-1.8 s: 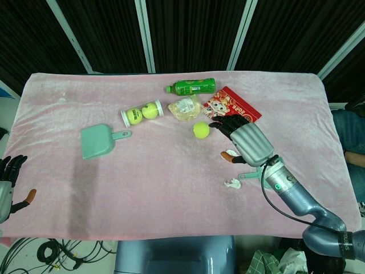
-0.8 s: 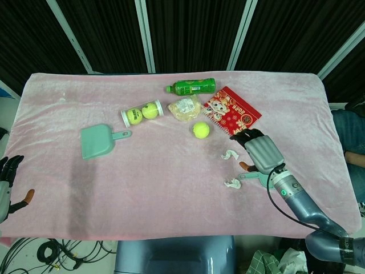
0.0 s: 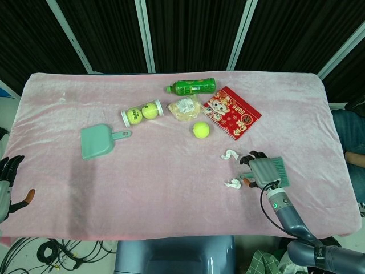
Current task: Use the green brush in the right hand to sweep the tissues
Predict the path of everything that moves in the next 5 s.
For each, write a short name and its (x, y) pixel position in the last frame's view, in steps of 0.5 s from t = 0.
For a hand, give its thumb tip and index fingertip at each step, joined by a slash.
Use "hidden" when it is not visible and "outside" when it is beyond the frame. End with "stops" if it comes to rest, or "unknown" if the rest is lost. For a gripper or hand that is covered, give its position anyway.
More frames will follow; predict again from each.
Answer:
green hand brush: (269, 174) (269, 174) (269, 174) (269, 174) (269, 174) (267, 174) (264, 177) (251, 183) (234, 182) (222, 178) (218, 169)
crumpled white tissue: (233, 184) (233, 184) (233, 184) (233, 184) (233, 184) (233, 184) (233, 184) (233, 184) hidden hidden (210, 183)
right robot hand: (244, 179)/(240, 164) (248, 180)/(245, 166) (249, 180)/(247, 169) (249, 180)/(248, 171) (249, 179)/(248, 173) (248, 178)/(247, 172) (245, 179)/(245, 173) (236, 183)/(236, 177) (222, 180)/(223, 173) (217, 171)/(216, 162) (218, 160)/(215, 149)

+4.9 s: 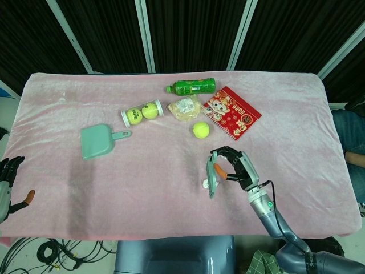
green hand brush: (212, 175) (242, 144) (240, 144) (233, 154) (219, 162) (205, 170) (209, 170) (214, 172) (206, 180) (187, 182) (189, 178)
crumpled white tissue: (230, 155) (230, 155) (230, 155) hidden hidden hidden (197, 168) (197, 168) hidden (189, 167) (185, 159)
crumpled white tissue: (210, 183) (210, 183) (210, 183) (210, 183) (210, 183) (210, 183) (210, 183) (210, 183) hidden (193, 190) (192, 191)
right robot hand: (215, 164)/(211, 152) (232, 142)/(232, 135) (228, 142)/(227, 136) (221, 153)/(220, 147) (209, 160)/(208, 154) (199, 164)/(197, 157) (200, 167)/(198, 160) (201, 172)/(200, 166) (192, 179)/(191, 172) (182, 174)/(181, 167) (186, 167)/(185, 159)

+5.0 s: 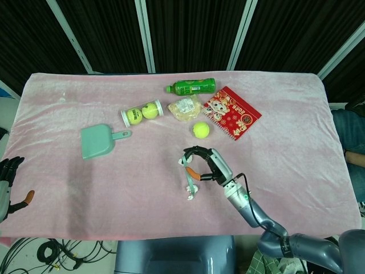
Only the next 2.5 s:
green hand brush: (189, 178) (226, 158) (242, 162) (241, 168) (238, 170) (238, 170)
right robot hand: (186, 167)/(185, 159) (211, 162)/(210, 155) (224, 167)/(223, 161) (222, 172)/(221, 166) (221, 174)/(219, 162) (224, 174)/(219, 152)

